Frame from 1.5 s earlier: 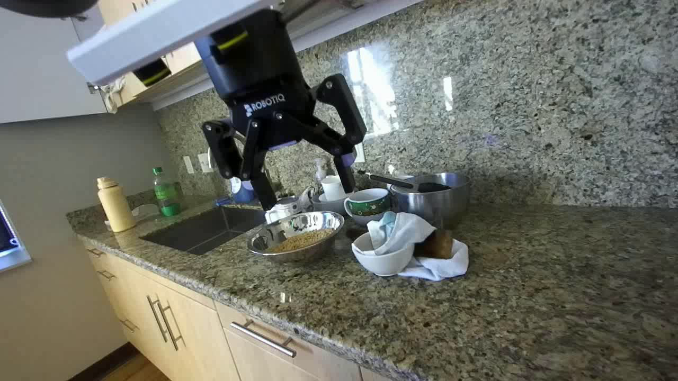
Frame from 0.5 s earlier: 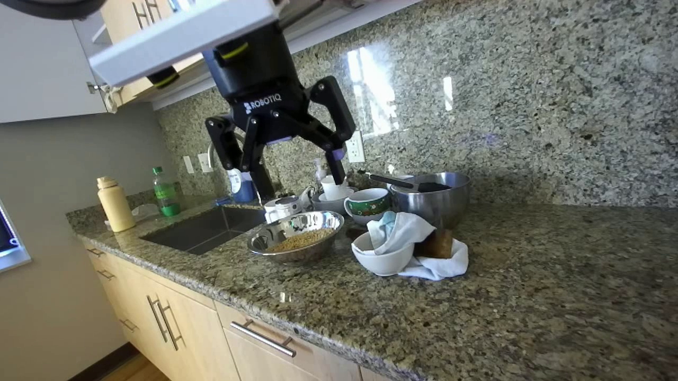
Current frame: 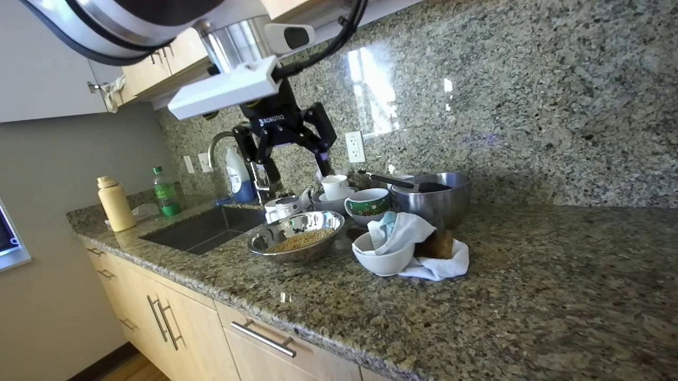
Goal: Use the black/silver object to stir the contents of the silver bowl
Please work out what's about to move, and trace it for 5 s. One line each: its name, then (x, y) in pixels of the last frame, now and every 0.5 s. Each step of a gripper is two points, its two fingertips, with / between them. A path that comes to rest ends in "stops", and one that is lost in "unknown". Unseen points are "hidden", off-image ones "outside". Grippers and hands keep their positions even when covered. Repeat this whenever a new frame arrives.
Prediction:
gripper: (325, 173)/(279, 180) (339, 181)/(305, 177) (351, 176)/(328, 163) (360, 184)/(343, 167) (356, 185)/(337, 171) (351, 193)/(335, 177) (353, 195)/(343, 174) (355, 190)/(351, 166) (361, 195)/(358, 169) (375, 187)/(374, 161) (385, 191)/(386, 164)

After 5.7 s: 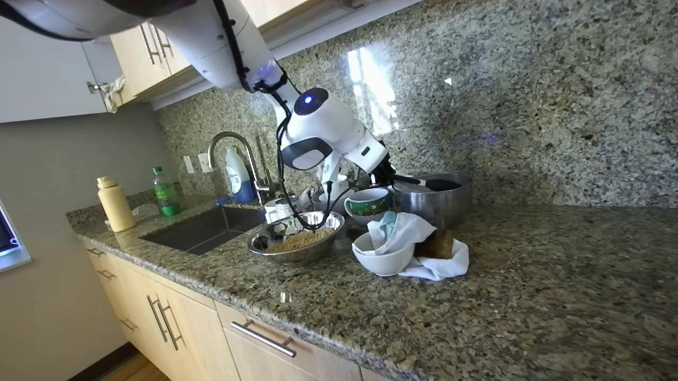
black and silver tongs: (418, 182) (426, 174) (408, 170) (384, 164) (353, 161) (330, 165) (325, 173) (326, 175) (328, 174) (319, 173) (301, 169)
gripper: (393, 184)/(393, 174) (396, 181)/(395, 175) (383, 177)/(383, 171) (365, 168)/(365, 162) (332, 160)/(332, 155) (310, 167)/(310, 162) (308, 171)/(308, 166) (308, 173)/(308, 168) (311, 173)/(311, 169) (304, 170)/(304, 165) (283, 163)/(284, 158)

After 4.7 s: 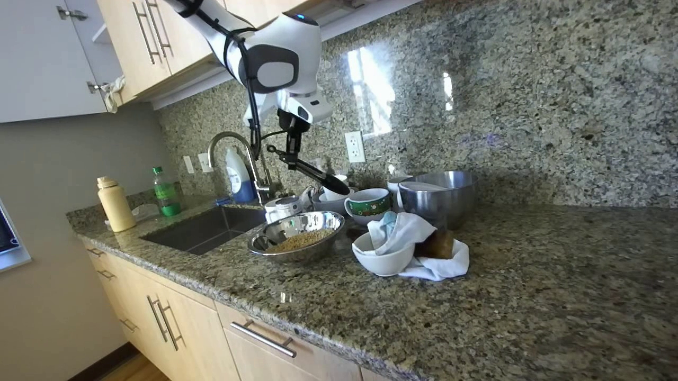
black and silver tongs: (311, 173) (292, 167) (277, 179) (271, 198) (270, 212) (282, 213) (295, 209) (292, 203) (279, 206) (271, 213) (279, 215)
gripper: (293, 169)/(294, 164) (271, 159)/(273, 154) (249, 162)/(252, 158) (249, 181)/(252, 177) (248, 198)/(251, 194) (263, 200)/(266, 196) (276, 196)/(278, 192) (273, 189)/(275, 184) (259, 190)/(261, 186) (252, 199)/(255, 195) (260, 199)/(263, 196)

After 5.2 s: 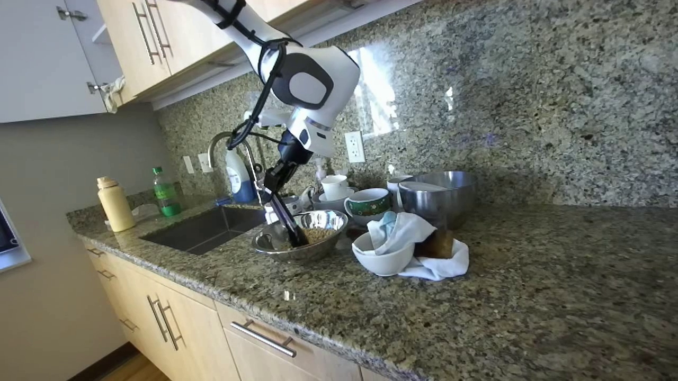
black and silver tongs: (284, 215) (296, 214) (305, 214) (294, 213) (287, 215) (300, 217) (311, 201) (321, 182) (331, 162) (356, 153) (380, 144)
gripper: (267, 200)/(271, 197) (284, 200)/(287, 197) (281, 201)/(285, 197) (272, 200)/(275, 196) (264, 200)/(267, 197) (278, 204)/(281, 201) (287, 199)/(290, 196) (294, 175)/(297, 171) (307, 151)/(310, 146) (330, 141)/(333, 136) (353, 134)/(356, 128)

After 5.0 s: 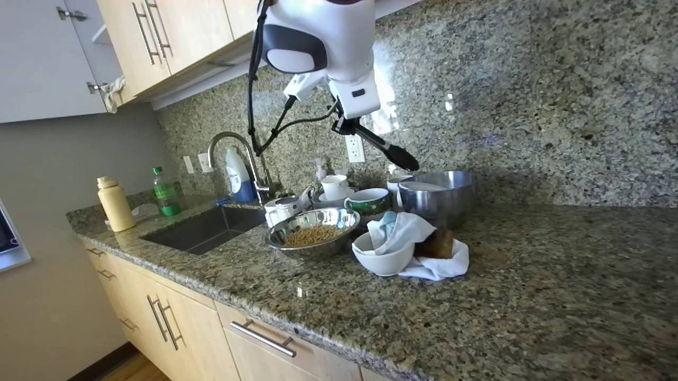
black and silver tongs: (380, 144) (387, 157) (388, 167) (393, 168) (400, 171) (396, 184) (388, 185) (381, 186) stops
gripper: (353, 134)/(356, 128) (360, 146)/(363, 140) (360, 158)/(364, 151) (364, 157)/(367, 151) (374, 160)/(378, 154) (375, 174)/(387, 154) (373, 178)/(389, 150) (356, 170)/(369, 144) (318, 170)/(331, 148) (296, 179)/(305, 164) unknown

